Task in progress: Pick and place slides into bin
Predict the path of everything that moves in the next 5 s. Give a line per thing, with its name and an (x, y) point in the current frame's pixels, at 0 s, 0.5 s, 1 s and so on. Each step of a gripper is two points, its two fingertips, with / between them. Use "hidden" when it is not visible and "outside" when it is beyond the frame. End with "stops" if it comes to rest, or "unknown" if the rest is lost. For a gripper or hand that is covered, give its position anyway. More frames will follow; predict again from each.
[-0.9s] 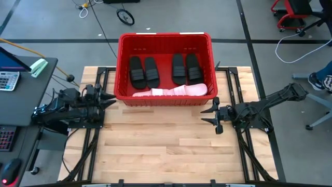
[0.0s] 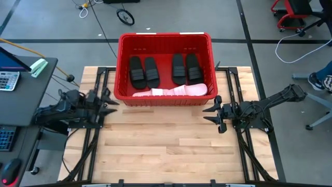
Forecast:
robot's left gripper: (119, 104)/(117, 110) (125, 112)/(123, 117) (126, 111)/(124, 117) (125, 113)/(123, 119) (121, 125)/(118, 130) (124, 126)/(121, 131) stops
robot's right gripper: (203, 118)/(202, 112) (203, 118)/(202, 112) (203, 118)/(202, 112) (207, 114)/(206, 108) (210, 113)/(208, 107) (209, 114)/(208, 108) (208, 117)/(207, 112) stops

